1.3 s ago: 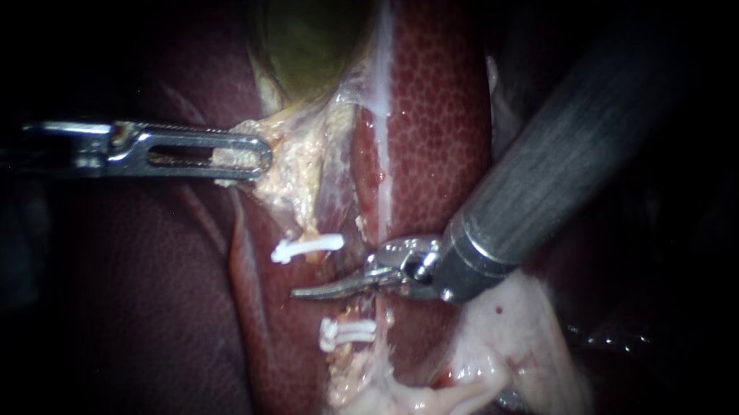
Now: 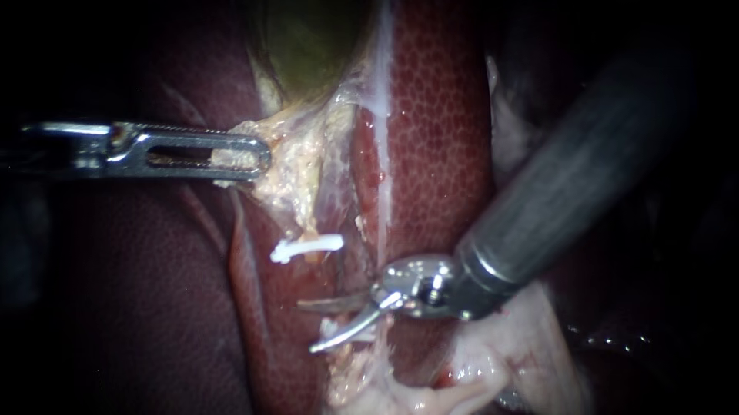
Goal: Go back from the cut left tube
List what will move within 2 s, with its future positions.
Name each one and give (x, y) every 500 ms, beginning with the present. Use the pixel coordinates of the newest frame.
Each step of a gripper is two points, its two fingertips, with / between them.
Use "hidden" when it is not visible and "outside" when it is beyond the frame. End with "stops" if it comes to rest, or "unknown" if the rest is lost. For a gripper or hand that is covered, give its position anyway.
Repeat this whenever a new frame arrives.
pale tube stump with one white clip: (293, 180) (293, 180) (304, 184) (323, 187) (335, 188)
left gripper: (270, 160)/(266, 150) (270, 161)/(266, 151) (289, 171)/(284, 158) (316, 181)/(312, 166) (331, 184)/(327, 169)
right gripper: (298, 304)/(312, 350) (396, 244)/(404, 301) (440, 209)/(450, 269) stops

